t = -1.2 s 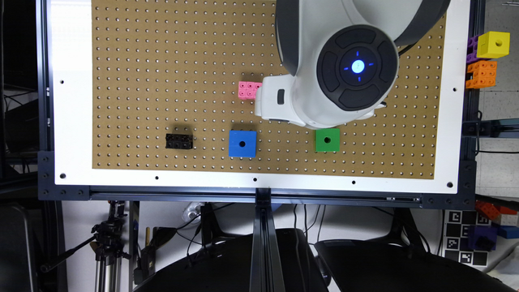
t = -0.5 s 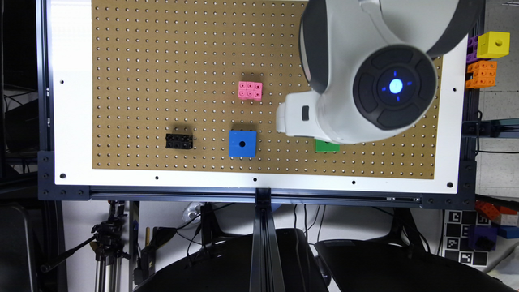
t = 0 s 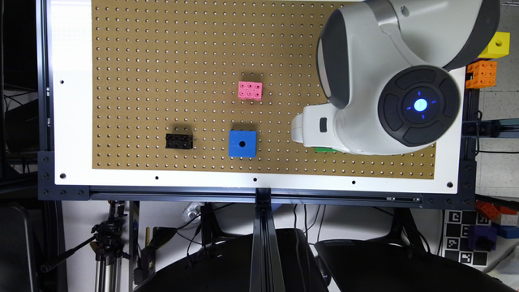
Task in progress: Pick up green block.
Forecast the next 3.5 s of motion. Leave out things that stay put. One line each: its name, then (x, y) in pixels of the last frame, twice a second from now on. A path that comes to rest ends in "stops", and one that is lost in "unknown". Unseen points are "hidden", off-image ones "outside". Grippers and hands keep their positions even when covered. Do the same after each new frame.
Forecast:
gripper: (334, 135) (330, 133) (330, 139) (331, 143) (330, 145) (330, 145) (336, 145) (339, 144)

